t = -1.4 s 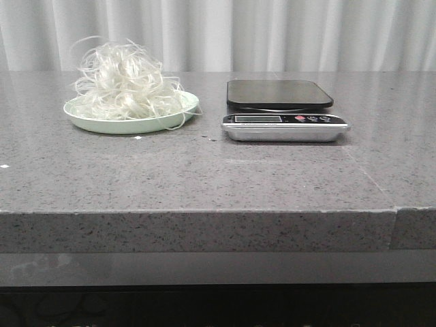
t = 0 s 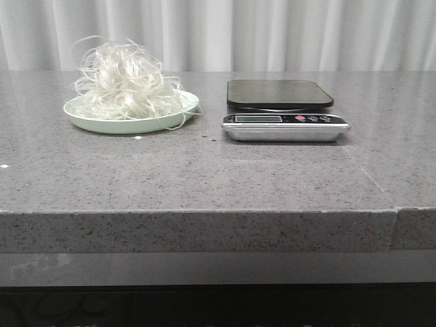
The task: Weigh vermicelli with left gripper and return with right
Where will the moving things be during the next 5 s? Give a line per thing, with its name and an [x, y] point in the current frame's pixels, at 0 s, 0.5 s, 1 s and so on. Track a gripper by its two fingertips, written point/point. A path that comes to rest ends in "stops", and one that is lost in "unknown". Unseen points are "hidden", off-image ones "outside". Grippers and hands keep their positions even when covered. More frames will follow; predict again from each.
white vermicelli bundle: [127, 85] [127, 85] [127, 85] [127, 85] [127, 85] [127, 85] [127, 88] [128, 92] [143, 73] [182, 28] [261, 42]
left gripper: outside outside outside outside outside [34, 21]/[78, 26] [91, 53]/[142, 58] [102, 71]/[145, 76] [108, 72]/[135, 76] outside [267, 3]/[284, 4]

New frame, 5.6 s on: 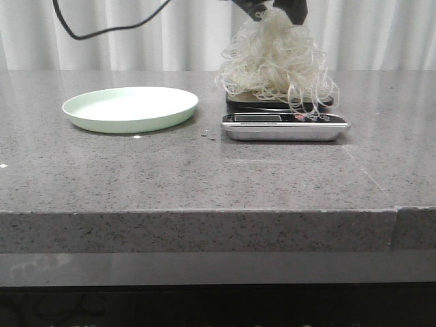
white vermicelli bundle: [275, 63] [275, 63] [275, 63] [275, 63] [275, 63] [275, 63] [275, 65] [275, 69] [236, 20] [136, 29] [128, 79]
right gripper: outside outside outside outside outside [301, 8]/[353, 6] [255, 44]/[295, 38] [265, 50]/[288, 43] outside outside [108, 48]/[143, 43]

